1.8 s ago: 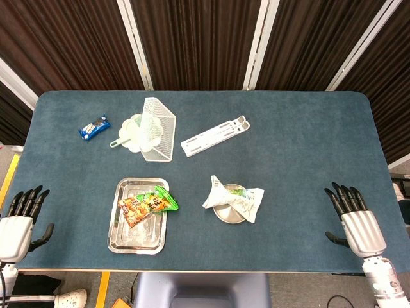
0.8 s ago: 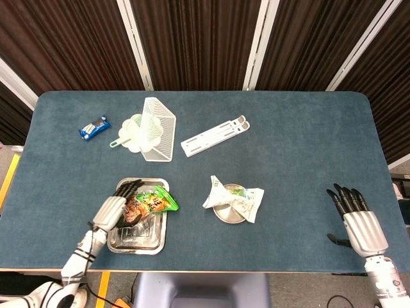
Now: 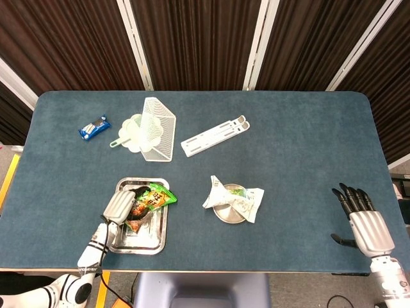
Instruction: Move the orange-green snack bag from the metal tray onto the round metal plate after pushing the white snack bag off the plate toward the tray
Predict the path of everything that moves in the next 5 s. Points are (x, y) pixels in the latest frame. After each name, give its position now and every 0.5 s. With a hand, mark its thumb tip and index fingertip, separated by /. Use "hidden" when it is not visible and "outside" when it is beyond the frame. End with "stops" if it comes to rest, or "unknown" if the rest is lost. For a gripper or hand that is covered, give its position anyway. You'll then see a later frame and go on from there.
orange-green snack bag: (147, 205) (153, 193) (183, 181) (206, 171) stops
white snack bag: (234, 200) (234, 200) (234, 200) (234, 200) (234, 200) (234, 200) (234, 200) (234, 201) (227, 206) (208, 221) (193, 230)
left robot hand: (148, 209)/(151, 189) (155, 194)/(156, 176) (185, 184)/(190, 165) (209, 176)/(219, 152) (198, 182)/(211, 150) (154, 203)/(164, 172) (94, 224)/(99, 190) (79, 225)/(81, 191) (74, 222)/(75, 187) (72, 220)/(72, 185) (69, 219)/(69, 184)
right robot hand: (331, 234)/(332, 189) (333, 235)/(334, 189) (335, 232)/(337, 186) (336, 230)/(338, 184) (325, 232)/(325, 186) (293, 230)/(289, 187) (257, 222)/(251, 184) (238, 216)/(234, 186) (228, 216)/(225, 193) (209, 228)/(202, 206) (196, 231)/(186, 204)

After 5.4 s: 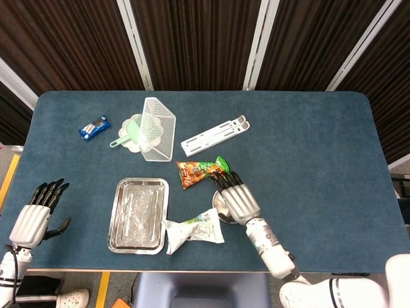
orange-green snack bag: (205, 171) (205, 171) (206, 172) (210, 174) (220, 180) (242, 206) (234, 208) stops
round metal plate: (233, 203) (233, 203) (233, 206) (233, 216) stops
left robot hand: (69, 218)/(69, 184) (70, 218)/(69, 183) (66, 216)/(65, 182) (67, 216)/(66, 182) (70, 218)/(69, 184) (71, 219)/(71, 185) (72, 219)/(72, 185) (77, 223)/(79, 189) (118, 244)/(129, 210) (170, 248)/(186, 214) (193, 253)/(209, 220)
right robot hand: (218, 214)/(210, 176) (211, 190)/(203, 154) (201, 186)/(195, 157) (202, 180)/(200, 162) (214, 189)/(209, 168) (236, 213)/(231, 192) (228, 217)/(224, 195) (234, 222)/(224, 182) (288, 223)/(290, 180) (315, 228)/(322, 184) (317, 229)/(324, 184)

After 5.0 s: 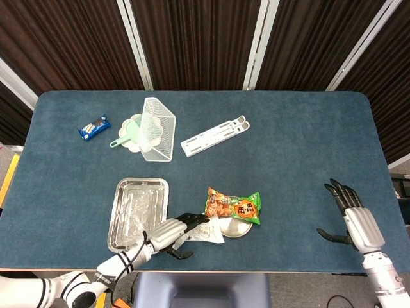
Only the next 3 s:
white snack bag: (193, 230) (190, 232) (180, 236) (169, 219) (141, 205) (136, 205) (136, 205)
left robot hand: (193, 253)/(209, 220) (189, 247)/(204, 219) (187, 235)/(193, 223) (175, 217)/(180, 205) (143, 205)/(148, 184) (109, 216)/(113, 183) (72, 230)/(71, 195)
right robot hand: (317, 229)/(324, 184) (318, 231)/(324, 186) (317, 232)/(322, 186) (315, 233)/(319, 188) (313, 235)/(316, 190) (312, 239)/(313, 195) (313, 241)/(313, 198)

